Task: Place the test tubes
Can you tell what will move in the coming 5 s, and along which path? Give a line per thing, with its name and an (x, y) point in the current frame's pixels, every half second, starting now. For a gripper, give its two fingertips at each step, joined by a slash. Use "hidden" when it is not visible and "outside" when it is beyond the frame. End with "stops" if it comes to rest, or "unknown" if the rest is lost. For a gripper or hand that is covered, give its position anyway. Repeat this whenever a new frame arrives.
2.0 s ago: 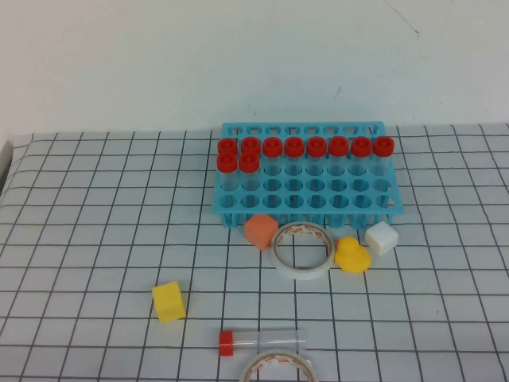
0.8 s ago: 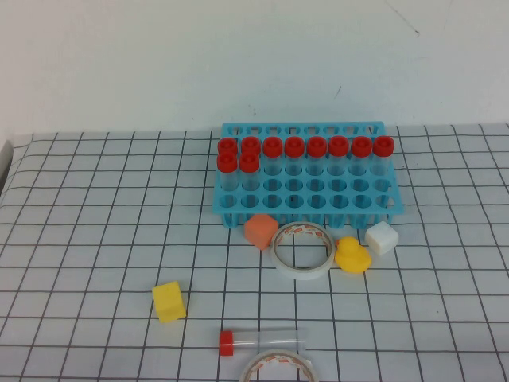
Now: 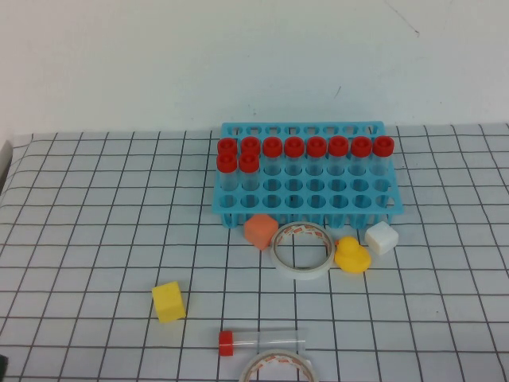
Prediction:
left gripper: (6, 365)/(2, 360) (49, 365)/(44, 356) (114, 334)/(108, 323) (198, 317)/(189, 307) (285, 322)/(272, 315) (296, 337)/(266, 334) (297, 336)/(259, 334) (278, 335)/(250, 353) (264, 325)/(250, 347) (260, 327)/(260, 352) (247, 325)/(250, 347)

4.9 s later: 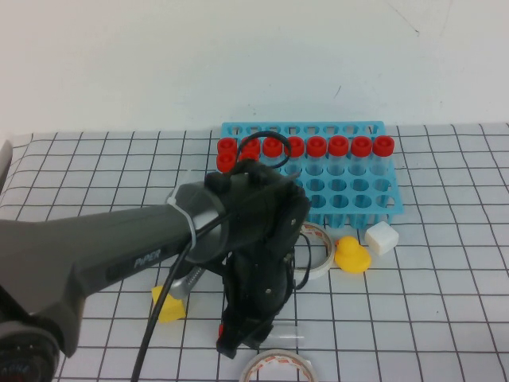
clear test tube with red cap: (261, 336) (261, 335) (260, 335) (260, 339) (253, 332) (246, 324) (240, 316) (232, 310) (233, 308) (243, 311) (251, 322)
left gripper: (248, 325)/(251, 348) (241, 324)/(243, 345) (239, 323)/(245, 345) (240, 328)/(244, 348) (244, 319)/(237, 333) (249, 310)/(231, 318) (252, 302)/(225, 303) (244, 304)/(228, 292) (242, 313)/(226, 293) (233, 320)/(218, 298) (222, 334)/(206, 321)

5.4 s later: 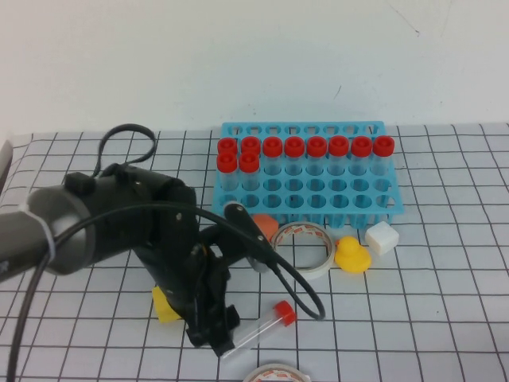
clear test tube with red cap: (258, 332) (266, 339) (266, 333) (266, 322) (266, 321) (251, 297) (218, 257) (149, 178) (169, 174) (189, 169) (201, 164)
white tape roll: (276, 380) (271, 380) (286, 380) (325, 373) (336, 354) stops
left gripper: (213, 345)/(196, 341) (236, 370)/(218, 357) (238, 355)/(223, 339) (239, 340)/(227, 322) (232, 338)/(223, 318) (229, 324)/(213, 302) (217, 298)/(192, 276) (176, 210)/(146, 208) (195, 203)/(164, 199) (214, 196)/(182, 189) (226, 192)/(194, 184)
right gripper: outside outside outside outside outside outside outside (457, 275)/(465, 256) (344, 227)/(358, 199) (230, 179)/(250, 142) (166, 142)/(185, 107)

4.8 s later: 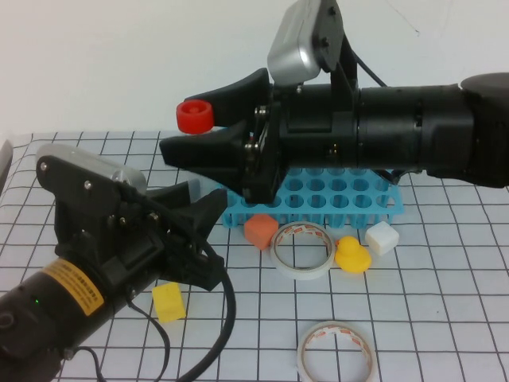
clear test tube with red cap: (201, 166) (205, 154) (233, 132) (284, 179) (298, 181) (300, 195) (285, 149) (271, 111) (275, 156) (276, 148) (276, 154)
left gripper: (225, 192)/(193, 184) (225, 200)/(187, 187) (180, 245)/(133, 219) (35, 323)/(25, 313) (12, 368)/(5, 364) (6, 380)/(0, 378) stops
right gripper: (161, 150)/(185, 107) (174, 126)/(189, 99) (202, 103)/(219, 74) (257, 150)/(272, 120) (271, 155)/(288, 121) (270, 175)/(286, 140) (265, 125)/(289, 103) (261, 83)/(294, 73) (259, 133)/(288, 120) (263, 125)/(290, 115) (262, 133)/(288, 123)

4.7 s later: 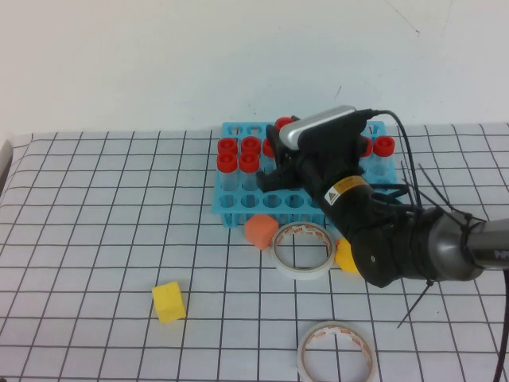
clear test tube with red cap: (282, 152) (272, 155) (272, 158) (273, 158) (273, 159) (271, 163) (272, 167) (272, 175) stops
right gripper: (270, 131)/(296, 122) (257, 135)/(283, 124) (257, 140)/(282, 129) (258, 139)/(284, 128) (258, 141)/(284, 129) (256, 148)/(281, 136) (256, 150)/(286, 135) (276, 118)/(306, 104) (361, 80)/(375, 69) outside outside

